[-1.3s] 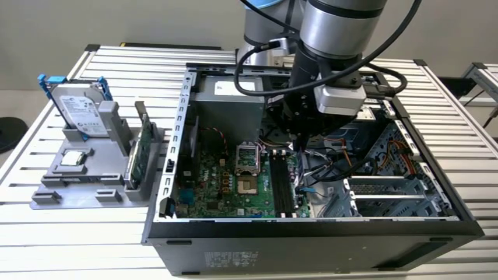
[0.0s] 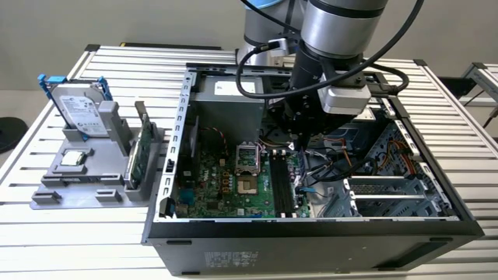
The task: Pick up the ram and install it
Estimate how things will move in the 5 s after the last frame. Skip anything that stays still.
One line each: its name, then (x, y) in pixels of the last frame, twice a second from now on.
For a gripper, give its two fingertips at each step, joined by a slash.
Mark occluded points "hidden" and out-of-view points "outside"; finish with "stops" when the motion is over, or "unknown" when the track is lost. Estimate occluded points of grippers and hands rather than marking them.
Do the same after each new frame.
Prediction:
RAM stick: (301, 158) (301, 158) (302, 158) (303, 159) (305, 160) (304, 163) (303, 166) (302, 169) (300, 171) (298, 173) (297, 175)
gripper: (299, 147)/(299, 147) (300, 147)/(300, 147) (300, 147)/(300, 147) (301, 151)/(301, 151) (302, 153)/(302, 153) (302, 156)/(302, 156) (301, 159)/(301, 159) (300, 162)/(300, 162) (299, 165)/(299, 165) (298, 168)/(298, 168) (297, 170)/(297, 170)

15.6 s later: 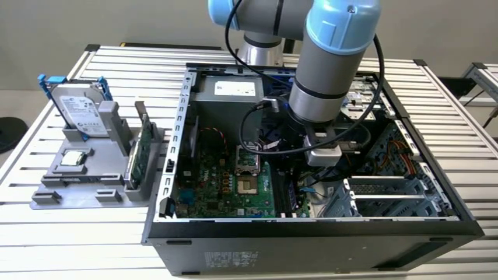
gripper: (270, 176)/(312, 176) (270, 176)/(312, 176) (270, 175)/(313, 175) (272, 169)/(316, 169) (273, 162)/(319, 162) (295, 166)/(295, 166) stops

